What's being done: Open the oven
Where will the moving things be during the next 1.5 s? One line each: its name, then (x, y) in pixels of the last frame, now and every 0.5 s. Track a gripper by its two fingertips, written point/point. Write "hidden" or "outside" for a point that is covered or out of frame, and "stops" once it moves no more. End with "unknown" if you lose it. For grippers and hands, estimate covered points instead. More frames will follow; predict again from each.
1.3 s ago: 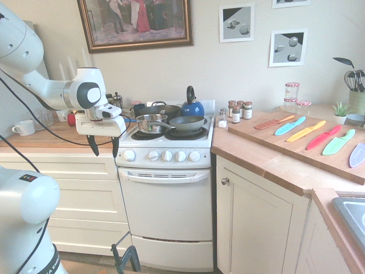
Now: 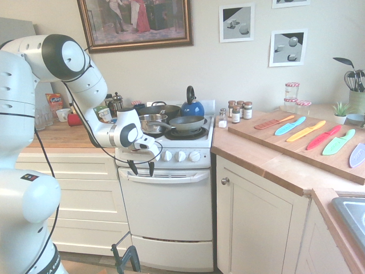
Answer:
white oven door: (168, 204) (168, 204) (167, 208) (163, 217)
robot gripper: (136, 175)/(151, 176) (143, 179)/(159, 179) (150, 191)/(167, 190) (158, 215)/(177, 214)

